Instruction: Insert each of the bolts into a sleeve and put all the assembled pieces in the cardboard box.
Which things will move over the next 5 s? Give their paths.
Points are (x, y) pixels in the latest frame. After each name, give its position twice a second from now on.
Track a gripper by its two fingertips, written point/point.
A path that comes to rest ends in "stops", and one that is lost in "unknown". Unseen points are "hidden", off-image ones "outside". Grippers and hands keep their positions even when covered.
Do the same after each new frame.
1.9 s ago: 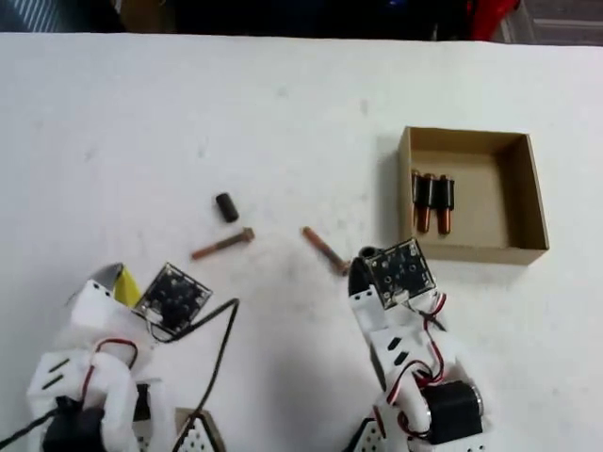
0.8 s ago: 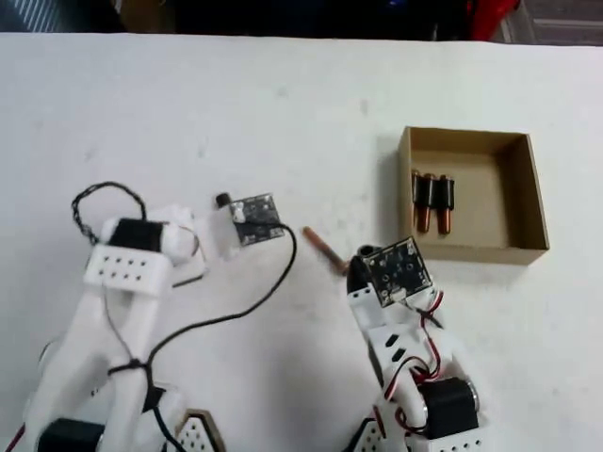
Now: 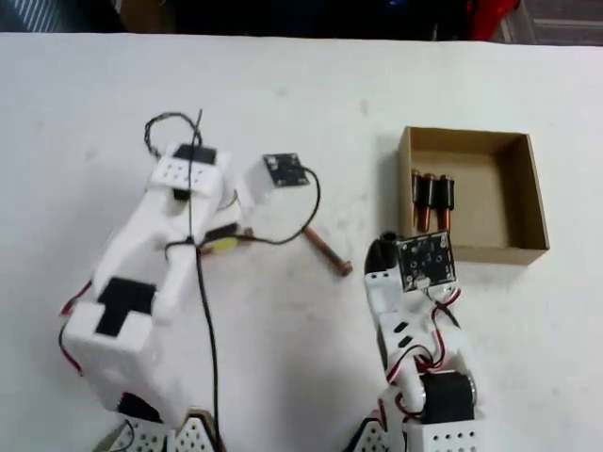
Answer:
copper-colored bolt: (224, 243) (224, 243) (224, 243) (226, 240) (227, 238) hidden hidden hidden hidden (171, 200) (160, 196)
black sleeve: (388, 243) (388, 243) (388, 243) (388, 243) (388, 243) (377, 246) (345, 248) (309, 243) (295, 248) (292, 252) (292, 252)
left gripper: (224, 222)/(226, 248) (232, 222)/(236, 247) (235, 226)/(240, 250) (238, 227)/(243, 245) (244, 224)/(248, 237) (243, 207)/(247, 219) (216, 192)/(221, 203) (192, 205)/(198, 216) (178, 184)/(188, 192) (168, 183)/(184, 192) (153, 181)/(173, 186)
right gripper: (377, 241)/(398, 237) (377, 241)/(398, 237) (377, 241)/(398, 237) (377, 241)/(398, 237) (377, 241)/(398, 238) (366, 244)/(387, 239) (333, 247)/(354, 238) (295, 241)/(316, 228) (282, 246)/(303, 233) (279, 249)/(300, 237) (279, 250)/(300, 237)

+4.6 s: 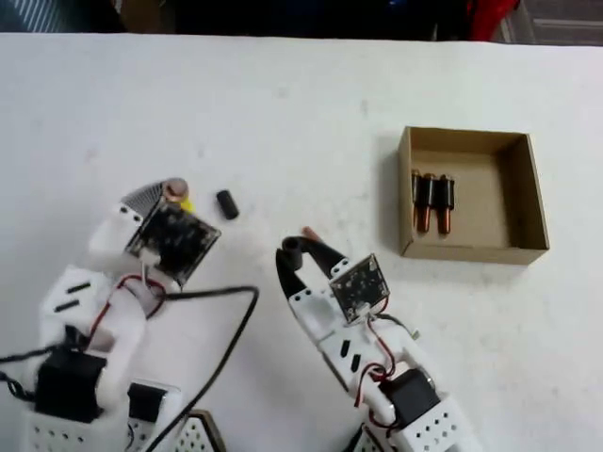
copper-colored bolt: (171, 200) (158, 195) (151, 193) (187, 193) (225, 196) (251, 205) (257, 211) (261, 214) (261, 219) (262, 230) (268, 242)
black sleeve: (292, 252) (292, 252) (292, 252) (291, 249) (284, 251) (272, 256) stops
left gripper: (166, 185)/(184, 193) (150, 180)/(171, 184) (141, 178)/(164, 180) (178, 179)/(202, 181) (215, 182)/(241, 186) (241, 190)/(267, 195) (247, 196)/(274, 202) (251, 200)/(278, 206) (251, 206)/(278, 212) (251, 218)/(278, 224) (258, 232)/(284, 238)
right gripper: (279, 250)/(300, 237) (279, 250)/(300, 237) (279, 250)/(300, 237) (278, 247)/(300, 234) (270, 248)/(292, 235) (259, 254)/(280, 240) stops

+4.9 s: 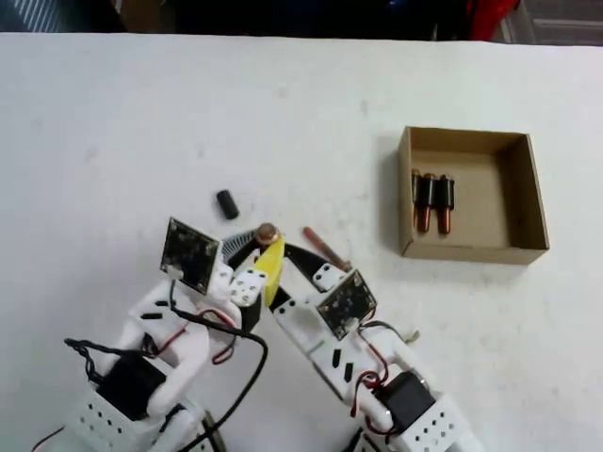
copper-colored bolt: (268, 241) (269, 245) (271, 250) (279, 254) (296, 245) (297, 247) (299, 247) (314, 244) (356, 234) (404, 214) hidden
black sleeve: (272, 260) (272, 259) (273, 258) (279, 257) (297, 250) (298, 253) (300, 251) (314, 249) (356, 240) (404, 218) hidden
left gripper: (257, 232)/(283, 237) (260, 232)/(291, 240) (257, 225)/(298, 239) (231, 207)/(275, 223) (152, 181)/(158, 182) (151, 204)/(155, 206) (141, 205)/(146, 207) (135, 209)/(140, 211) (157, 232)/(163, 234) (160, 239)/(165, 241) (161, 242)/(166, 244)
right gripper: (259, 257)/(281, 244) (260, 256)/(281, 243) (261, 255)/(283, 242) (267, 252)/(289, 239) (283, 242)/(306, 230) (283, 244)/(308, 231) (285, 244)/(309, 231) (300, 241)/(325, 230) (344, 230)/(368, 224) (392, 208)/(416, 205) (438, 187)/(460, 185)

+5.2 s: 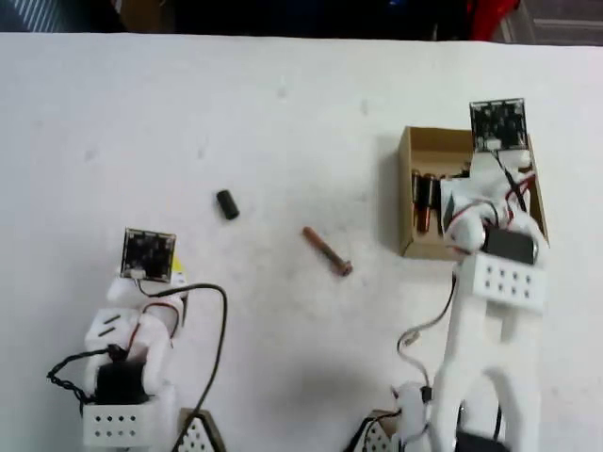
left gripper: (161, 243)/(167, 245) (161, 243)/(167, 245) (161, 243)/(167, 245) (161, 243)/(167, 245) (161, 243)/(167, 245) (161, 244)/(167, 246) (149, 248)/(154, 250) (125, 252)/(131, 254) (107, 256)/(112, 257) (100, 258)/(106, 259) (100, 258)/(106, 259)
right gripper: (456, 179)/(478, 177) (461, 187)/(481, 187) (460, 192)/(480, 193) (450, 193)/(476, 192) (447, 185)/(476, 182) (418, 177)/(444, 171) (348, 186)/(372, 173) (287, 196)/(309, 181) (239, 203)/(262, 186) (218, 205)/(241, 189) (214, 208)/(238, 192)

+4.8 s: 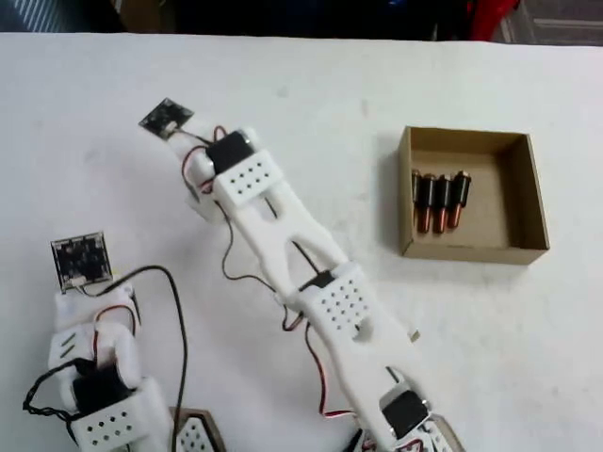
right gripper: (214, 207)/(237, 190) (214, 210)/(238, 194) (216, 212)/(238, 198) (218, 211)/(237, 199) (224, 206)/(241, 196) (228, 206)/(245, 195) (241, 212)/(258, 201) (257, 236)/(273, 223) (269, 267)/(285, 253) (270, 282)/(285, 269) (269, 282)/(284, 269)

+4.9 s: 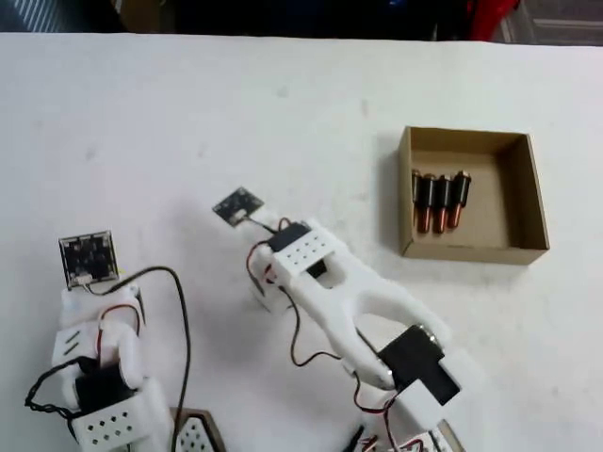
black sleeve: hidden hidden hidden hidden hidden (350, 244) (370, 237) (380, 238) (414, 240) (437, 241) (458, 242)
left gripper: (106, 258)/(111, 259) (106, 258)/(111, 259) (106, 258)/(111, 259) (106, 258)/(111, 259) (106, 258)/(111, 259) (107, 258)/(113, 259) (115, 254)/(120, 255) (128, 246)/(133, 249) (178, 252)/(182, 258) (218, 252)/(221, 262) (258, 251)/(260, 266)
right gripper: (270, 282)/(285, 269) (265, 282)/(280, 270) (261, 279)/(276, 266) (267, 259)/(284, 246) (298, 243)/(317, 231) (338, 247)/(359, 236) (358, 241)/(380, 232) (367, 239)/(390, 232) (401, 239)/(425, 236) (425, 241)/(448, 240) (447, 243)/(470, 243)

